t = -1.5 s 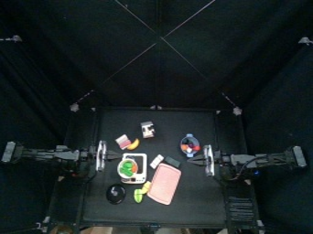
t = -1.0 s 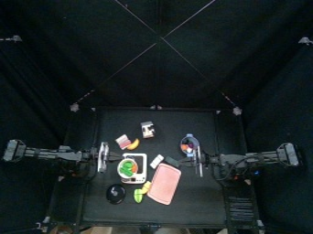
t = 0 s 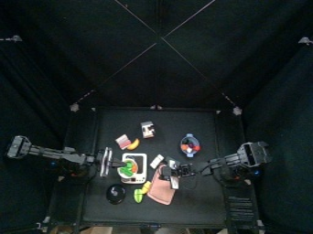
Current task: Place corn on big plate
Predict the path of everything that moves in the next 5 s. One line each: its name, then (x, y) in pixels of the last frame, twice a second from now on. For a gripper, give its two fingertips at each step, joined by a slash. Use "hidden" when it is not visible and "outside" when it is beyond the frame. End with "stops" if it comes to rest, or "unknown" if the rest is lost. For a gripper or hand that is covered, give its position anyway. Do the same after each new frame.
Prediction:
yellow toy corn: (146, 188) hidden hidden hidden (141, 194) (141, 194) (144, 193) (139, 194) (139, 195) (138, 196) hidden
light green toy vegetable: (138, 196) (138, 196) (138, 196) (138, 196) (134, 196) (131, 196) stops
robot's right gripper: (161, 180)/(161, 179) (153, 192)/(151, 182) (149, 197)/(146, 186) (147, 197)/(143, 186) (147, 197)/(143, 186) (146, 196)/(143, 188) (150, 195)/(148, 186) (158, 189)/(158, 184) (155, 187)/(155, 182) (144, 203)/(143, 191) (141, 204)/(138, 192)

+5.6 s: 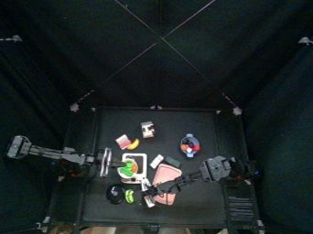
yellow toy corn: hidden (137, 198) (148, 190) (155, 185) (160, 183) (165, 181) (167, 176) (168, 170) (169, 168) (170, 171) (171, 175)
robot's right gripper: (140, 202)/(137, 191) (140, 201)/(138, 192) (147, 195)/(146, 186) (157, 187)/(160, 180) (162, 185)/(166, 181) (166, 186)/(170, 183) (166, 180)/(171, 177) (165, 171)/(170, 168) (168, 169)/(174, 166) (168, 178)/(174, 176) (167, 179)/(175, 180)

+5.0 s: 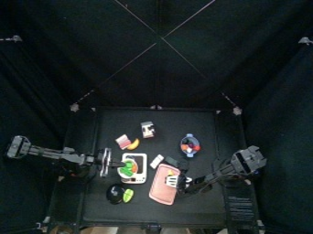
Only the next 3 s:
yellow toy corn: (171, 175) (170, 182) (169, 178) (169, 179) stops
robot's right gripper: (167, 179)/(175, 180) (166, 184)/(173, 186) (164, 179)/(173, 182) (163, 179)/(172, 182) (164, 180)/(174, 182) (167, 180)/(177, 181) (168, 179)/(178, 180)

